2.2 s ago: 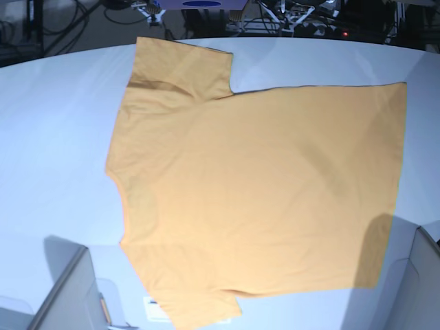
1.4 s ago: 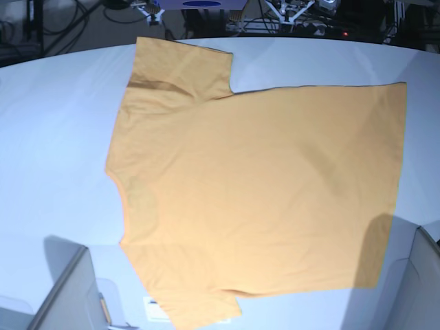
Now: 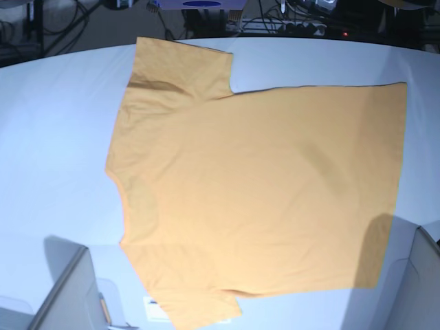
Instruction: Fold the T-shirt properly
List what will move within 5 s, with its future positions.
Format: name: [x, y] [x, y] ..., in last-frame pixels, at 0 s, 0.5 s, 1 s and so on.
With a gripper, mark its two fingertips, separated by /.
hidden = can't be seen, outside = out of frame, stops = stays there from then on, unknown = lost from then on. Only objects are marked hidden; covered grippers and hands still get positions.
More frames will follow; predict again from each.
robot's left gripper: outside outside [342, 19]/[342, 19] [400, 59]/[390, 61] [429, 83]/[407, 90] [435, 66]/[416, 75] [430, 64]/[413, 74] [418, 65]/[404, 77] [406, 82]/[393, 95] [400, 93]/[389, 105] [391, 93]/[391, 93]
robot's right gripper: outside outside [81, 48]/[81, 48] [100, 94]/[94, 91] [112, 113]/[101, 101] [121, 97]/[110, 85] [145, 95]/[134, 85] [141, 85]/[141, 85] stops

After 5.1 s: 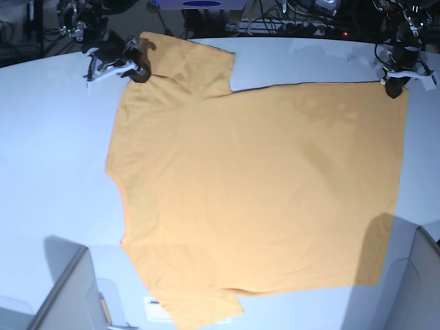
orange T-shirt: [246, 179] [253, 176] [258, 179] [261, 191] [263, 203] [263, 208] stops
robot's left gripper: [392, 92]/[391, 93] [394, 73]/[393, 73] [403, 105]/[402, 105] [406, 129]/[405, 130] [398, 139]/[398, 140] [397, 154]/[397, 155] [395, 161]/[395, 162] [396, 167]/[396, 168] [395, 170]/[395, 170] [408, 174]/[396, 186] [420, 136]/[403, 155]
robot's right gripper: [141, 82]/[141, 82] [135, 86]/[135, 86] [134, 118]/[134, 118] [132, 151]/[131, 151] [139, 174]/[139, 174] [142, 188]/[142, 187] [147, 201]/[146, 200] [154, 205]/[154, 204] [153, 205]/[153, 205] [116, 207]/[109, 195] [114, 167]/[108, 150]

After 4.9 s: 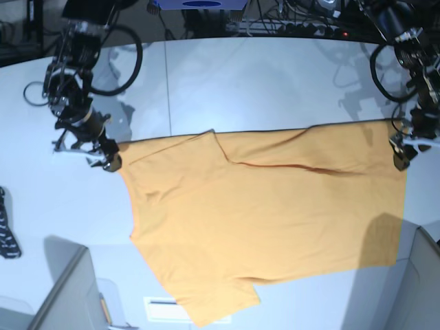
orange T-shirt: [261, 210] [261, 210] [261, 210] [261, 210] [261, 210] [258, 185] [255, 160] [254, 148] [254, 144] stops
robot's left gripper: [418, 153]/[398, 169] [414, 108]/[400, 128] [405, 122]/[393, 142] [401, 128]/[393, 143] [394, 130]/[394, 131] [399, 116]/[399, 116] [400, 84]/[400, 84] [399, 70]/[399, 71] [406, 65]/[394, 75] outside/[432, 111] [401, 149]/[400, 149]
robot's right gripper: [110, 173]/[105, 159] [121, 144]/[117, 129] [121, 152]/[117, 137] [125, 163]/[122, 149] [124, 154]/[124, 153] [114, 123]/[113, 122] [110, 94]/[110, 93] [111, 76]/[111, 76] [111, 82]/[104, 68] [79, 126]/[72, 111] [98, 198]/[88, 184]

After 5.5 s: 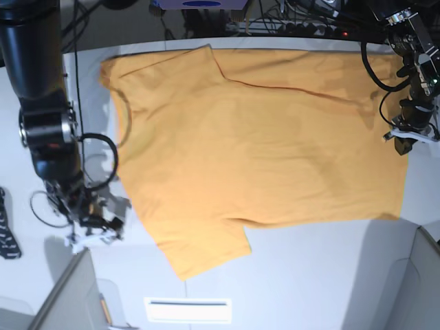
orange T-shirt: [254, 144] [254, 144] [254, 144] [254, 144] [254, 144] [254, 144] [253, 145] [252, 145] [252, 144] [251, 136] [248, 127]
robot's left gripper: [398, 151]/[398, 151] [404, 139]/[404, 139] [416, 130]/[416, 130] outside/[421, 176] [425, 186]/[398, 201] [408, 192]/[379, 205] [393, 194]/[383, 197] [375, 197]/[373, 197] [385, 194]/[383, 195] [398, 185]/[396, 185] [396, 158]/[394, 158]
robot's right gripper: [114, 237]/[99, 224] [151, 241]/[133, 229] [160, 239]/[143, 231] [153, 235]/[153, 235] [155, 235]/[154, 235] [153, 235]/[153, 235] [152, 235]/[152, 235] [147, 239]/[146, 238] [148, 230]/[148, 229] [138, 209]/[137, 209] [138, 189]/[138, 189]

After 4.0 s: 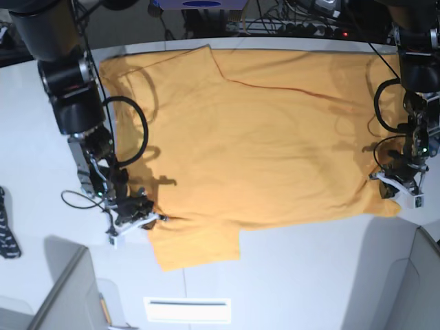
orange T-shirt: [252, 144] [251, 136] [248, 127] [243, 121] [243, 121] [243, 121] [243, 121] [244, 122] [245, 122] [247, 123] [247, 118]
robot's left gripper: [385, 194]/[383, 195] [398, 185]/[396, 185] [396, 158]/[394, 158] [395, 136]/[394, 136] [388, 136]/[387, 136] [390, 136]/[389, 136] [390, 136]/[389, 136] [390, 136]/[389, 136] [397, 151]/[396, 151] [397, 155]/[396, 155] [395, 146]/[394, 145]
robot's right gripper: [148, 230]/[148, 229] [138, 209]/[137, 209] [138, 189]/[138, 189] [142, 165]/[140, 163] [130, 205]/[118, 195] [140, 210]/[127, 201] [163, 208]/[150, 203] [155, 204]/[154, 203] [155, 204]/[155, 203] [156, 205]/[155, 204] [138, 190]/[138, 190]

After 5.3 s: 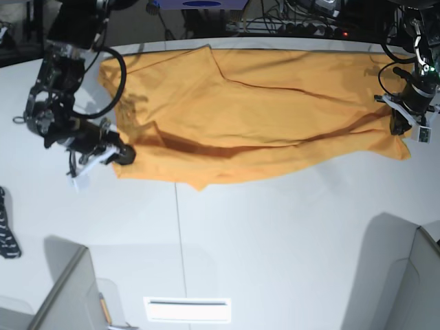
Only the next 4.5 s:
orange T-shirt: [247, 111] [246, 109] [244, 106] [244, 105] [244, 104] [245, 103] [245, 102] [246, 104] [248, 115] [242, 127]
robot's left gripper: [393, 131]/[392, 131] [397, 128]/[396, 127] [405, 129]/[404, 128] [403, 115]/[401, 115] [401, 107]/[400, 107] [401, 106]/[400, 106] [395, 99]/[389, 96] [407, 93]/[407, 93] [395, 122]/[394, 122] [407, 138]/[407, 138]
robot's right gripper: [129, 166]/[129, 166] [127, 141]/[127, 141] [122, 149]/[121, 148] [122, 128]/[121, 128] [134, 110]/[134, 110] [139, 109]/[129, 105] [139, 114]/[127, 110] [171, 123]/[171, 123] [157, 130]/[157, 130] [156, 151]/[156, 151]

